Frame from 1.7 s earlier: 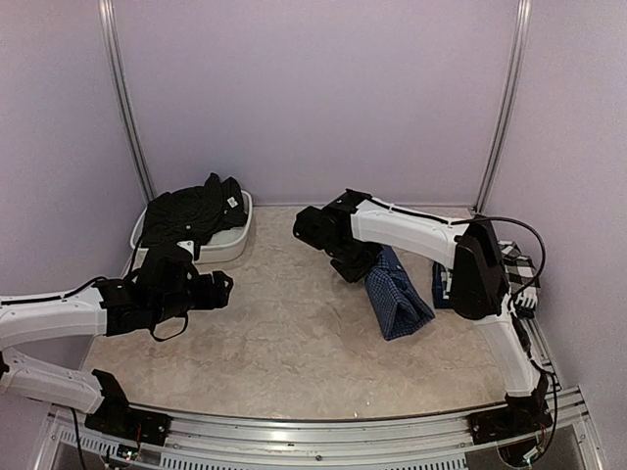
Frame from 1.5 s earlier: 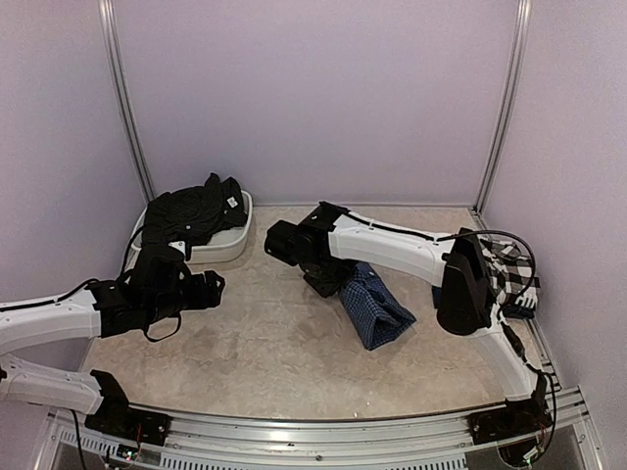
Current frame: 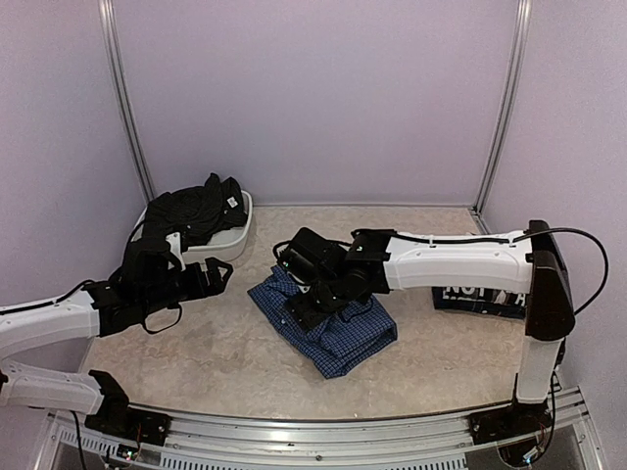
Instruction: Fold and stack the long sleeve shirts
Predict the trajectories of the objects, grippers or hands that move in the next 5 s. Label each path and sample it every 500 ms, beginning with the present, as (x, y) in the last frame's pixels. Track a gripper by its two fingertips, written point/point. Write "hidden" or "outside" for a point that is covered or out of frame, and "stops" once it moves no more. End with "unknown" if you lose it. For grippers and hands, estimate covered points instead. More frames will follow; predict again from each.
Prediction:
blue checked shirt: (324, 321) (321, 319) (317, 318) (316, 324) (317, 325) (317, 325) (318, 327) (320, 328) (320, 330) (318, 331) (316, 333)
robot's left gripper: (199, 276)/(231, 268) (231, 269)/(260, 263) (254, 273)/(282, 267) (263, 277)/(291, 273) (265, 279)/(293, 277) (269, 289)/(295, 291) (261, 306)/(282, 309) (261, 284)/(290, 285) (240, 325)/(272, 320) (249, 329)/(278, 319) (252, 333)/(281, 322)
robot's right gripper: (295, 317)/(321, 299) (316, 332)/(340, 318) (308, 346)/(329, 334) (307, 353)/(330, 338) (327, 320)/(353, 306) (343, 331)/(366, 320) (345, 349)/(367, 336) (336, 328)/(361, 312) (343, 313)/(374, 301) (338, 325)/(367, 315) (343, 343)/(371, 335)

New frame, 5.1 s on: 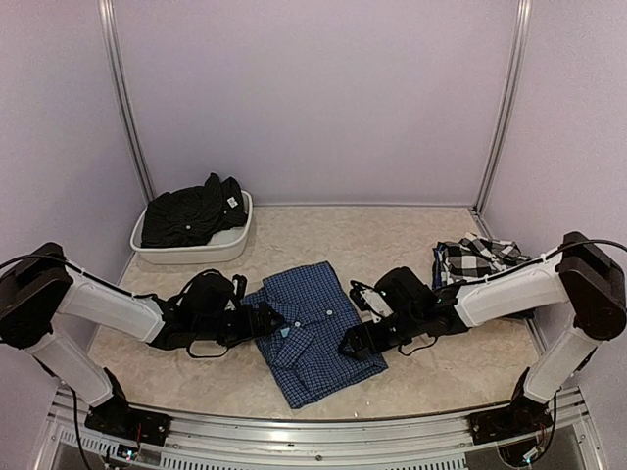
blue checked shirt: (312, 334) (303, 338) (303, 338) (303, 338) (303, 338) (310, 345) (313, 359) (300, 367) stops
robot's left gripper: (255, 331)/(284, 320) (248, 302)/(278, 294) (241, 298)/(274, 294) (239, 331)/(273, 328) (237, 357)/(271, 355) (236, 344)/(272, 344) (233, 326)/(270, 326) (228, 311)/(264, 310) (232, 301)/(268, 303) (239, 305)/(275, 308) (242, 305)/(277, 309)
robot's right gripper: (339, 351)/(367, 341) (328, 379)/(360, 363) (342, 314)/(375, 300) (328, 273)/(357, 259) (320, 289)/(339, 279) (354, 300)/(360, 298) (374, 356)/(384, 355) (373, 328)/(403, 327) (466, 238)/(500, 252) (510, 240)/(540, 257) (508, 259)/(533, 277)

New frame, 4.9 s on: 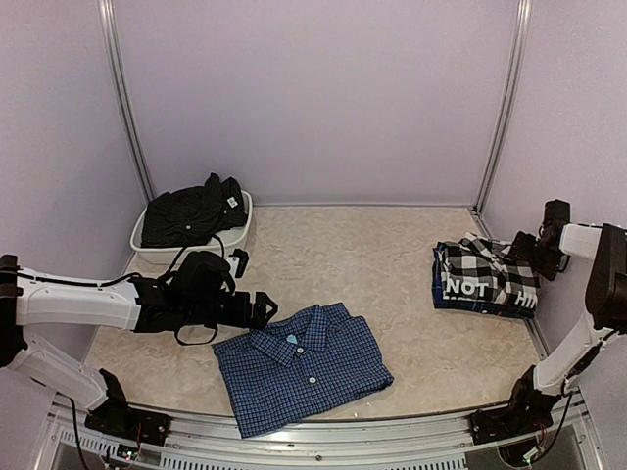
blue checked shirt: (300, 367) (300, 367) (300, 367) (300, 367) (300, 367) (300, 367) (299, 369) (298, 370) (297, 364) (295, 358) (291, 346)
black-and-white plaid shirt stack: (484, 278) (474, 277) (428, 280) (414, 281) stops
robot's left gripper: (241, 305)/(276, 308) (242, 307)/(277, 311) (237, 305)/(273, 307) (217, 333)/(251, 333) (209, 355)/(239, 348) (210, 366)/(241, 358) (219, 366)/(247, 358) (228, 370)/(244, 364) (237, 351)/(238, 351) (234, 341)/(235, 341) (232, 342)/(233, 342)
robot's right gripper: (514, 252)/(540, 269) (495, 266)/(516, 282) (440, 266)/(464, 275) (433, 245)/(462, 253) (397, 264)/(428, 263) (356, 337)/(387, 328) (350, 353)/(377, 347) (342, 354)/(362, 352) (332, 352)/(358, 350) (337, 348)/(363, 348) (336, 352)/(340, 352)

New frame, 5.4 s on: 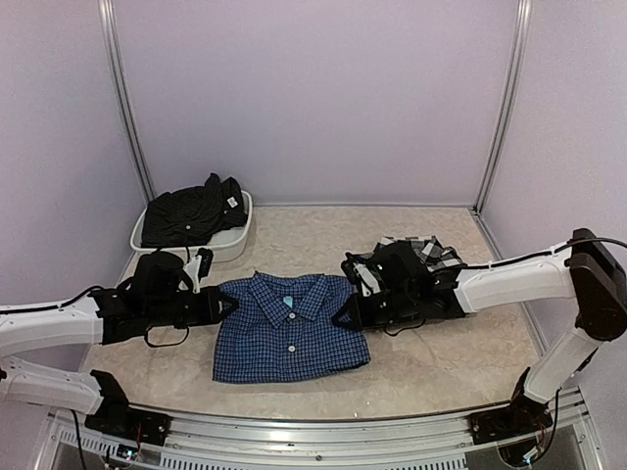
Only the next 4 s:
blue checked shirt: (290, 328) (338, 266) (398, 255) (417, 264) (417, 269) stops
robot's left gripper: (236, 304)/(237, 304) (276, 239)/(276, 239) (352, 231)/(352, 231) (364, 262)/(365, 262) (343, 264)/(360, 260) (289, 232)/(320, 229) (191, 199)/(231, 192) (144, 215)/(182, 205) (151, 217)/(190, 208)
robot's right gripper: (335, 321)/(335, 321) (381, 251)/(381, 251) (450, 233)/(451, 233) (457, 257)/(458, 257) (460, 249)/(482, 255) (452, 228)/(481, 231) (449, 211)/(478, 213) (448, 210)/(475, 208) (451, 208)/(480, 205)

